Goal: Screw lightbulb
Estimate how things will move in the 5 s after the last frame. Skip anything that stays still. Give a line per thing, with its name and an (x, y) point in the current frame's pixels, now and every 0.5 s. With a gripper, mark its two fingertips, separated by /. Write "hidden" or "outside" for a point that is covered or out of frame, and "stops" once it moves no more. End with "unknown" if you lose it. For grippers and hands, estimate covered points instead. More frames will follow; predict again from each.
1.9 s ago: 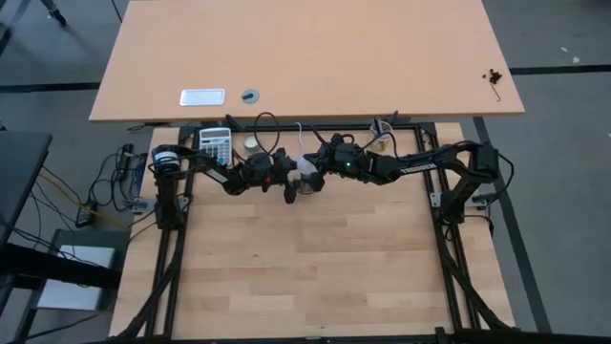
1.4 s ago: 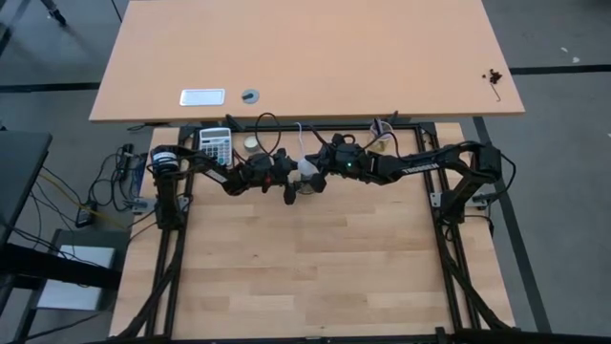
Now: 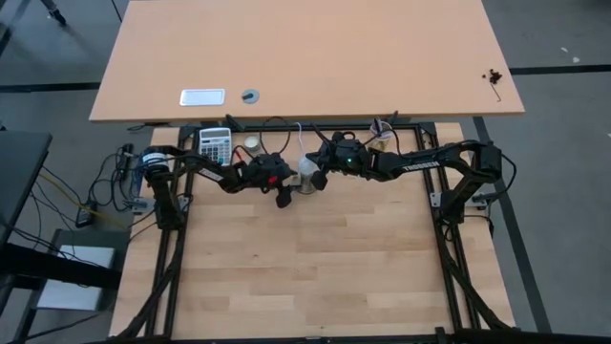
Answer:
robot's left gripper: (298, 173)/(301, 186) (298, 177)/(300, 183) (298, 179)/(299, 181) (299, 181)/(299, 181) (301, 185)/(302, 185) stops
robot's right gripper: (307, 158)/(307, 157) (307, 158)/(308, 157) (309, 160)/(309, 159) (309, 161)/(309, 160) (310, 159)/(311, 157) (313, 154)/(315, 151) (304, 153)/(304, 153) (300, 160)/(300, 160) (295, 164)/(295, 164) (305, 162)/(305, 161) (309, 168)/(309, 168)

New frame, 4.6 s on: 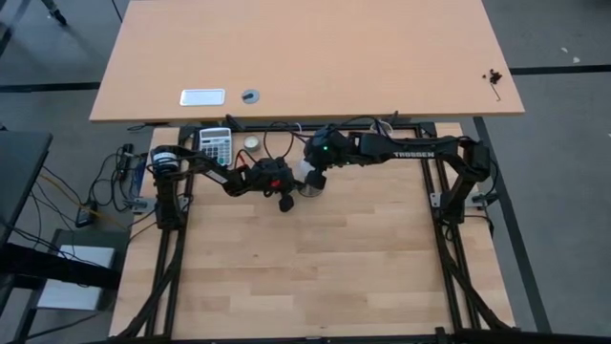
robot's right gripper: (306, 163)/(306, 162) (311, 168)/(311, 167) (311, 167)/(311, 167) (311, 168)/(311, 168) (310, 168)/(311, 167) (309, 166)/(311, 162) (308, 166)/(311, 158) (306, 167)/(310, 154) (312, 176)/(315, 159) (316, 186)/(317, 168) (313, 181)/(315, 163)

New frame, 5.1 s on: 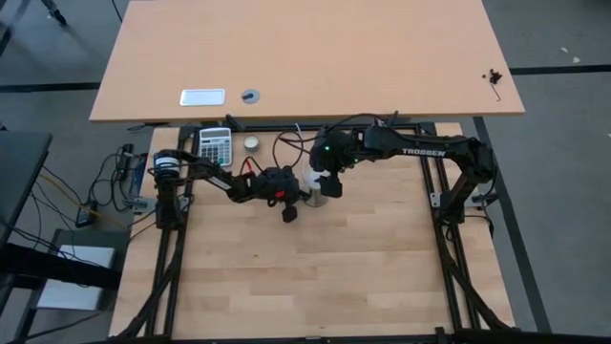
robot's right gripper: (315, 182)/(316, 164) (322, 186)/(323, 168) (328, 192)/(327, 176) (325, 190)/(328, 177) (327, 192)/(330, 174) (327, 195)/(322, 177) (323, 189)/(325, 177) (323, 192)/(325, 176) (326, 196)/(320, 179) (321, 189)/(326, 176) (320, 192)/(323, 173)

